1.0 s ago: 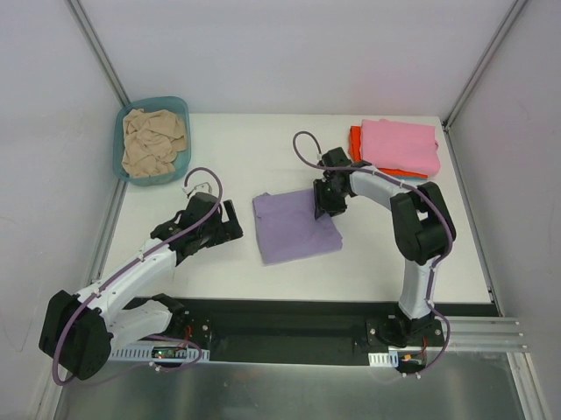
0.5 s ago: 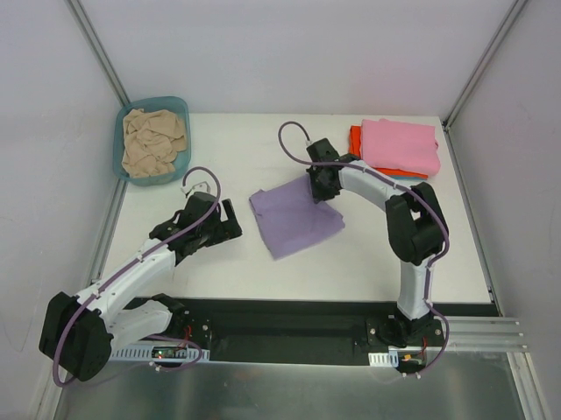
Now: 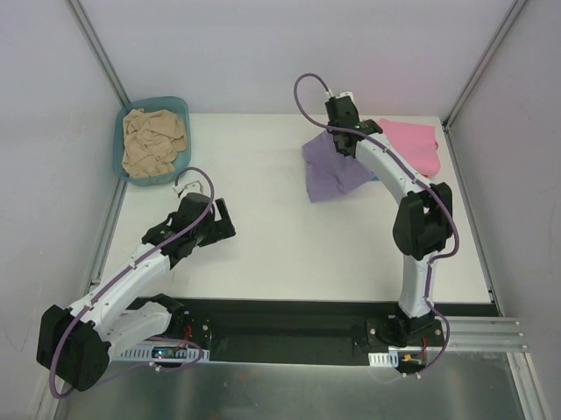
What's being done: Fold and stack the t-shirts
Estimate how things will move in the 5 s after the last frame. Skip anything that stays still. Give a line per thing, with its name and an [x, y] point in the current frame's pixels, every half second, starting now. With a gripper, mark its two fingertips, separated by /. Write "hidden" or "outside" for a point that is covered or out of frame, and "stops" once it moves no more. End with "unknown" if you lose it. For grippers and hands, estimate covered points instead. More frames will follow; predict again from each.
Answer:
purple folded t-shirt: [336, 166] [354, 149] [368, 137] [379, 131] [389, 132] [395, 138] [399, 143] stops
robot's right gripper: [351, 146]/[353, 145] [371, 121]/[373, 120] [384, 106]/[386, 105] [391, 104]/[394, 104] [408, 106]/[411, 106] [418, 124]/[421, 123] [420, 127]/[449, 126] [400, 118]/[428, 119] [402, 131]/[428, 135] [401, 128]/[427, 133] [390, 129]/[421, 136]

